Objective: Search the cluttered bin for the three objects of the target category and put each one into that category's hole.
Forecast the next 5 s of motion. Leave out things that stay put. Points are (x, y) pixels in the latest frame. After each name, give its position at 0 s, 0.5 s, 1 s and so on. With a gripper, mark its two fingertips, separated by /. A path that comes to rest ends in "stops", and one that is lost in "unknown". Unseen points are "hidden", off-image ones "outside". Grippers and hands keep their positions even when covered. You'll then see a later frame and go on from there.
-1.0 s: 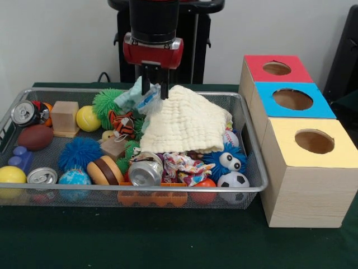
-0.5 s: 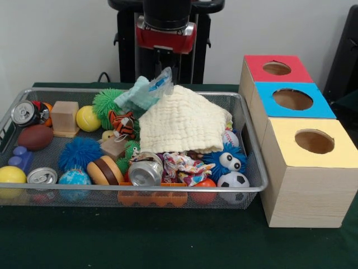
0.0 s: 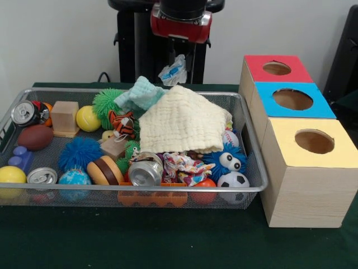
crumpled clear and blue plastic wrapper: (173, 72) (201, 70) (237, 67) (255, 69) (264, 74) (276, 80) (287, 87) (288, 91) (288, 94) stops
gripper: (184, 67)/(174, 66) (215, 65)/(205, 63) (249, 63)/(239, 61) (263, 66)/(254, 63) (274, 71)/(264, 68) (288, 78)/(278, 75) (298, 85)/(289, 81) (296, 88)/(287, 85) (302, 93)/(282, 85) stops

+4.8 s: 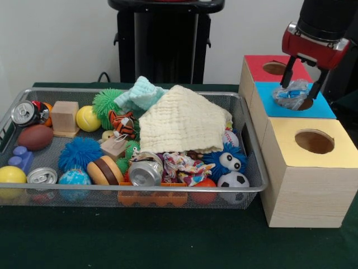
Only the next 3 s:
gripper: (305, 94)/(285, 86) (303, 87)/(282, 79) (298, 46)/(275, 38) (222, 34)/(203, 26) (141, 66)/(126, 57) (129, 107)/(113, 99) (137, 128)/(121, 121)

